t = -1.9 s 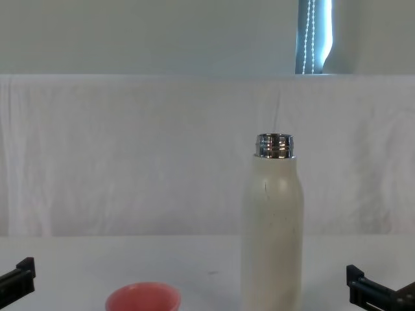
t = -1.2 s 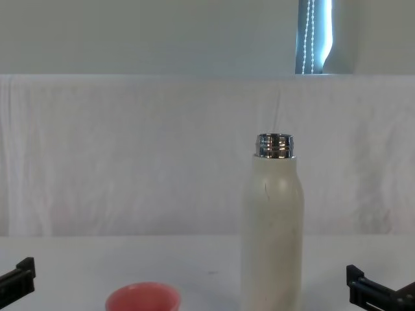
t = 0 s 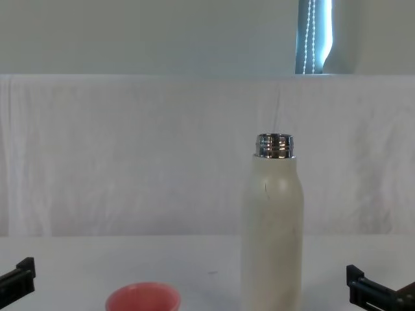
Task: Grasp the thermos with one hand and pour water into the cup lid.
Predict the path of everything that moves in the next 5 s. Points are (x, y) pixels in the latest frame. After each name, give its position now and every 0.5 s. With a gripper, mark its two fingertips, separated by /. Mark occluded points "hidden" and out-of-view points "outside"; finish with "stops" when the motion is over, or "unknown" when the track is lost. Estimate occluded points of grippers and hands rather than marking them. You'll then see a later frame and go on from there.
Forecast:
cream thermos with steel neck: (272, 233) (272, 233) (272, 233) (272, 233) (272, 233) (270, 232) (267, 232) (265, 232) (271, 231) (285, 219) (298, 215)
robot's right gripper: (349, 266)/outside (344, 261)/(411, 250) (305, 248)/(367, 235) (271, 242)/(330, 229) (258, 231)/(315, 222) (251, 232)/(307, 223) (237, 234)/(292, 227) (230, 238)/(284, 233) (239, 236)/(291, 232) (253, 222)/(308, 216) (265, 219)/(322, 212)

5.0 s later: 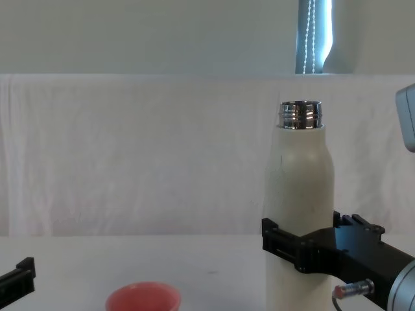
cream thermos with steel neck: (299, 214) (298, 215) (297, 215) (297, 215) (297, 215) (297, 215) (296, 215) (287, 213) (277, 220) (268, 228) (262, 236)
robot's right gripper: (265, 219)/(322, 212) (264, 219)/(320, 213) (263, 219)/(320, 213) (263, 219)/(320, 213) (263, 219)/(320, 213) (263, 219)/(320, 213) (261, 219)/(317, 209) (260, 232)/(309, 195) (260, 247)/(296, 193) (255, 254)/(279, 193) (258, 267)/(271, 202)

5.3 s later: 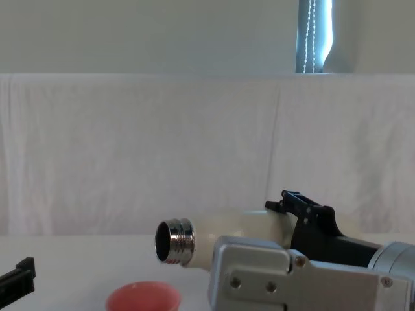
cream thermos with steel neck: (261, 240) (261, 243) (260, 239) (259, 236) (259, 234) (259, 234) (259, 234) (258, 231) (257, 213) (271, 198) (277, 198)
robot's right gripper: (259, 270)/(269, 205) (259, 273)/(265, 209) (259, 268)/(263, 204) (259, 263)/(262, 200) (258, 261)/(261, 198) (258, 262)/(261, 198) (257, 263)/(261, 200) (251, 260)/(267, 198) (244, 244)/(277, 187) (245, 219)/(294, 181) (245, 201)/(298, 188)

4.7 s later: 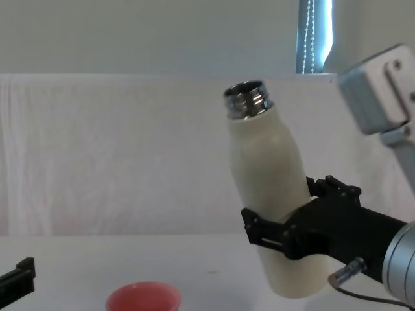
cream thermos with steel neck: (274, 193) (279, 201) (281, 207) (288, 206) (292, 214) (285, 220) (278, 225) (269, 226) (266, 226) (273, 228) (276, 231)
robot's right gripper: (244, 210)/(296, 181) (246, 203)/(298, 196) (248, 208)/(300, 202) (255, 205)/(307, 198) (264, 214)/(315, 206) (260, 221)/(310, 215) (246, 226)/(295, 221) (239, 223)/(289, 220) (230, 228)/(280, 223) (242, 230)/(292, 225) (246, 235)/(295, 230)

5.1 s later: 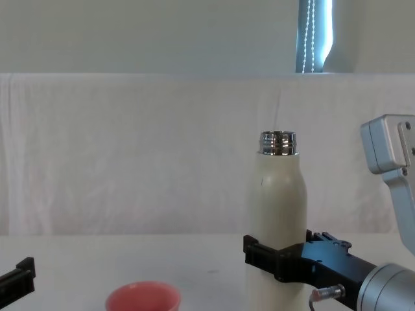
robot's right gripper: (246, 236)/(295, 231) (245, 238)/(297, 232) (252, 234)/(304, 230) (266, 245)/(324, 236) (291, 261)/(353, 249) (316, 268)/(381, 256) (329, 259)/(393, 249) (336, 259)/(400, 251) (339, 261)/(403, 253) (336, 263)/(399, 255) (328, 264)/(390, 256)

